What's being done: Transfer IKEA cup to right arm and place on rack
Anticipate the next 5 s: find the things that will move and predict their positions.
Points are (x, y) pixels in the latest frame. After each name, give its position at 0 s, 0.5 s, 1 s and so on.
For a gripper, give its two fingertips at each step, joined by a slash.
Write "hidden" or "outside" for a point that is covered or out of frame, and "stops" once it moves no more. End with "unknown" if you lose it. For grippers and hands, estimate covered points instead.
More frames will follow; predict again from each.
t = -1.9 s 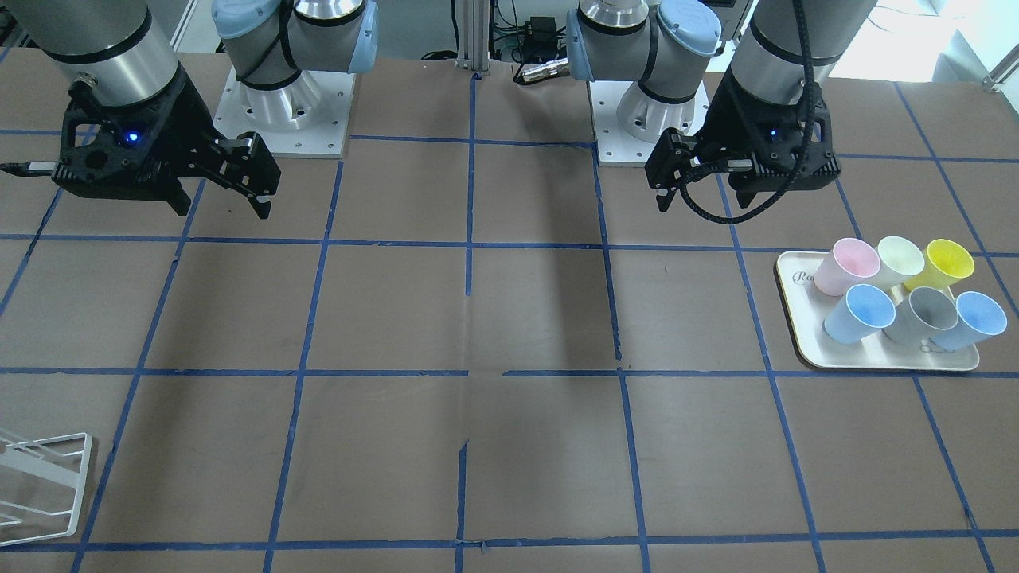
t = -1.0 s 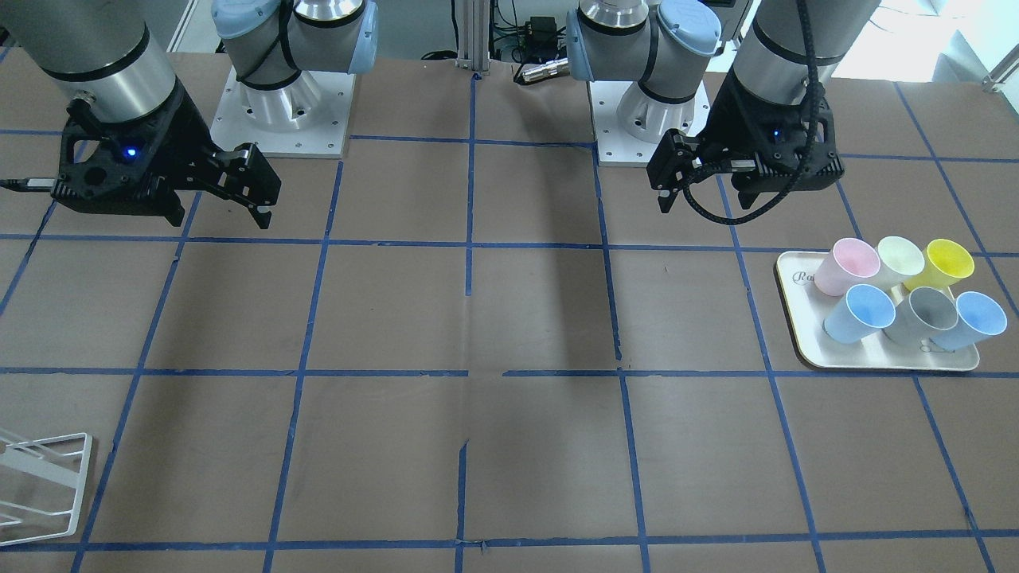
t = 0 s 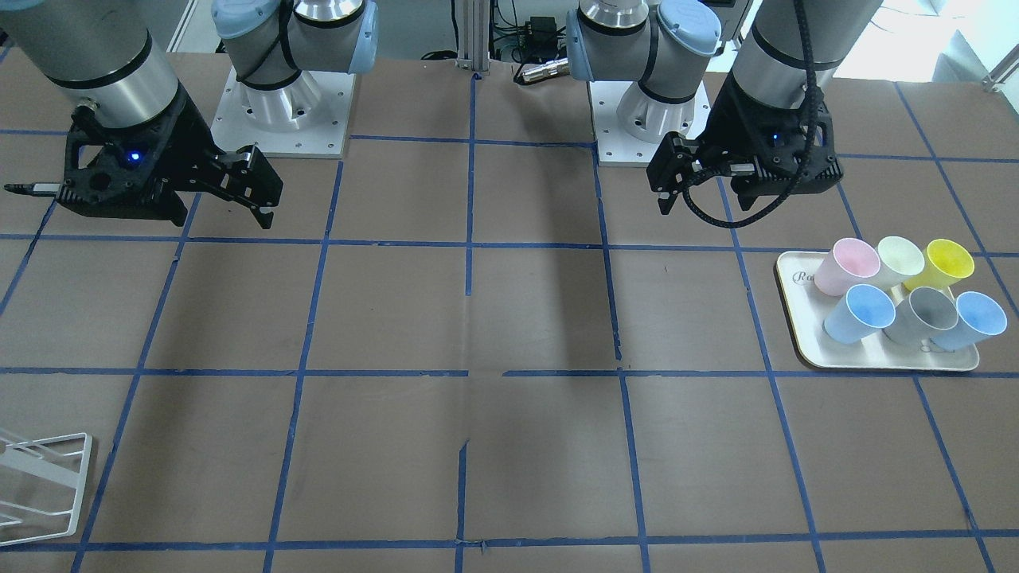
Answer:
yellow plastic cup: (943, 264) (943, 264) (943, 264) (943, 264) (943, 264) (943, 264) (946, 263) (949, 263) (897, 252) (833, 240) (769, 227)
robot's left gripper: (739, 207)/(666, 211) (798, 213)/(727, 218) (929, 219)/(870, 219) (1000, 243)/(948, 238) (1005, 246)/(961, 241) (995, 258)/(952, 252) (976, 264)/(947, 260) (966, 266)/(963, 266) (980, 246)/(979, 245) (966, 233)/(965, 233) (818, 250)/(818, 249)
robot's right gripper: (264, 223)/(186, 221) (266, 215)/(189, 213) (270, 212)/(193, 211) (311, 208)/(241, 215) (393, 179)/(343, 205) (426, 158)/(400, 193) (436, 135)/(431, 176) (440, 128)/(438, 176) (437, 125)/(436, 178) stops

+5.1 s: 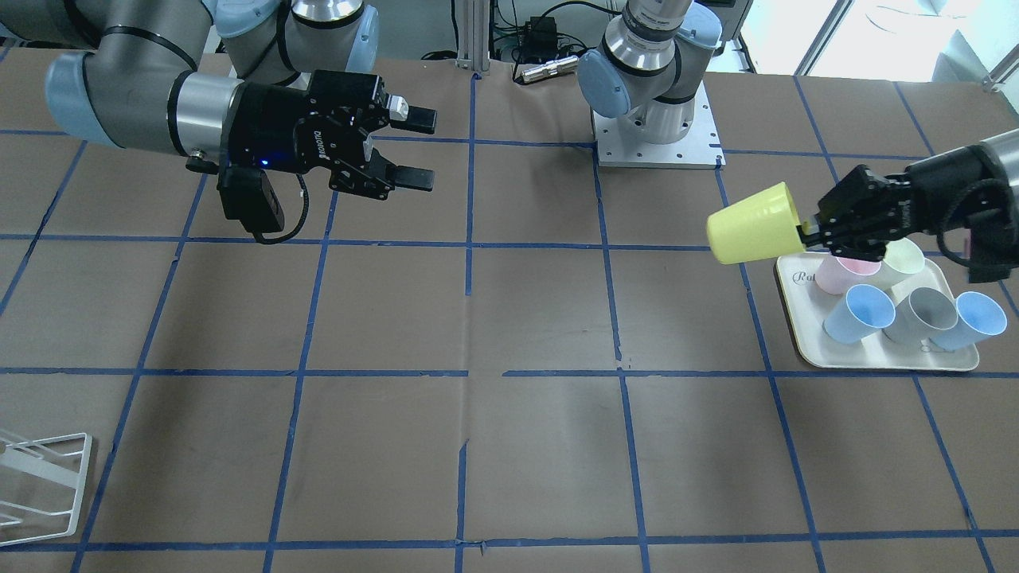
yellow plastic cup: (755, 224) (634, 180) (569, 156) (511, 135) (476, 123) (475, 125) (474, 126) (474, 127) (474, 126) (478, 122) (480, 118)
robot's left gripper: (781, 243)/(781, 242) (659, 202)/(659, 201) (556, 188)/(556, 187) (509, 159)/(509, 157) (496, 146)/(496, 141) (494, 144)/(495, 139) (494, 145)/(494, 138) (493, 141)/(494, 134) (493, 138)/(493, 129) (493, 135)/(493, 126) (493, 132)/(493, 119)
robot's right gripper: (429, 127)/(429, 178) (418, 142)/(417, 176) (420, 122)/(420, 155) (426, 112)/(426, 146) (424, 105)/(429, 138) (424, 101)/(432, 131) (428, 113)/(438, 137) (431, 125)/(441, 143) (434, 136)/(444, 144) (446, 133)/(453, 139) (446, 129)/(453, 135)

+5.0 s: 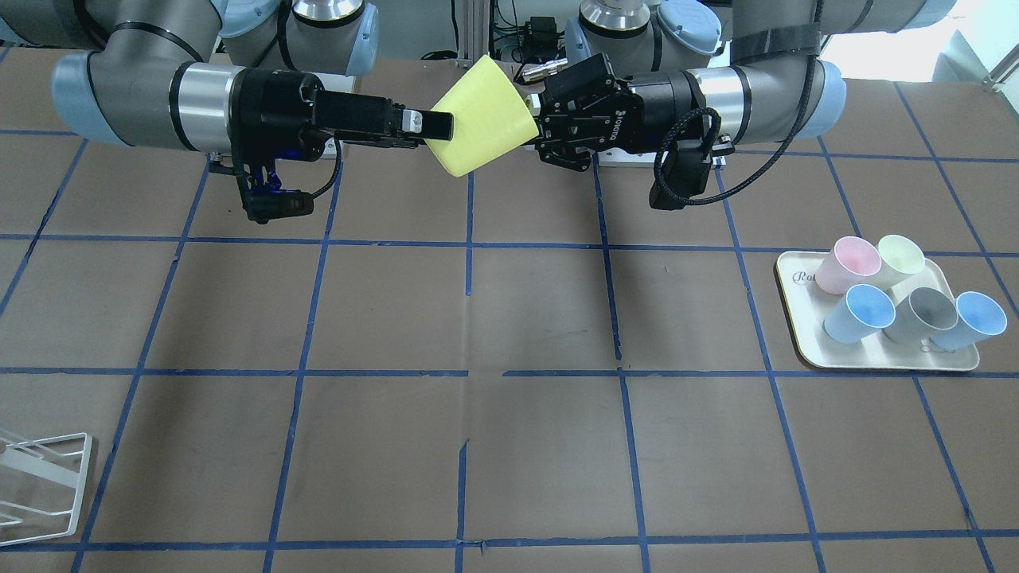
yellow plastic cup: (481, 118) (467, 126) (430, 144) (379, 168) (293, 187) (190, 204) (90, 247) (0, 293) hidden hidden hidden
robot's left gripper: (493, 133)/(493, 120) (501, 131)/(509, 79) (548, 131)/(553, 82) (667, 181)/(640, 165) (688, 221)/(630, 227) (699, 213)/(630, 225) (703, 214)/(633, 220) (702, 203)/(630, 194) (713, 193)/(640, 185) stops
robot's right gripper: (446, 129)/(453, 135) (434, 137)/(443, 142) (400, 152)/(412, 156) (362, 172)/(353, 175) (307, 190)/(276, 190) (199, 207)/(158, 200) (68, 239)/(19, 225) outside outside outside outside

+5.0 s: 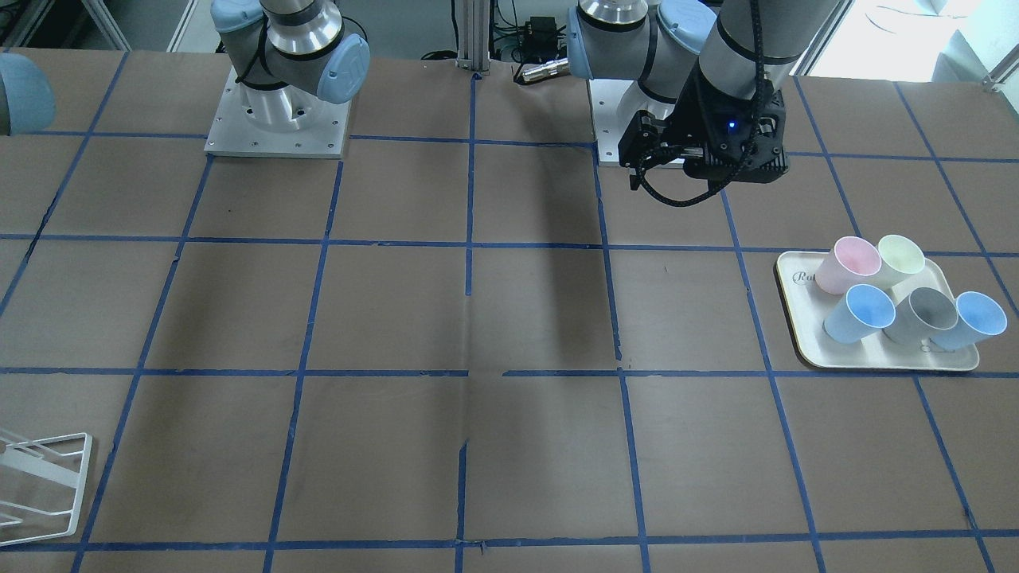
yellow plastic cup: hidden hidden hidden (0, 415) (13, 422) stops
robot's left gripper: (707, 190)/(636, 186) (706, 194)/(635, 191) (705, 194)/(633, 190) (704, 194)/(633, 192) (704, 193)/(633, 191) (704, 194)/(634, 191) (706, 195)/(636, 192) (709, 197)/(638, 194) (717, 210)/(643, 207) stops
robot's right gripper: outside outside outside outside outside outside outside (80, 256)/(15, 241) (187, 191)/(119, 182) (272, 172)/(198, 163) (292, 161)/(219, 156)

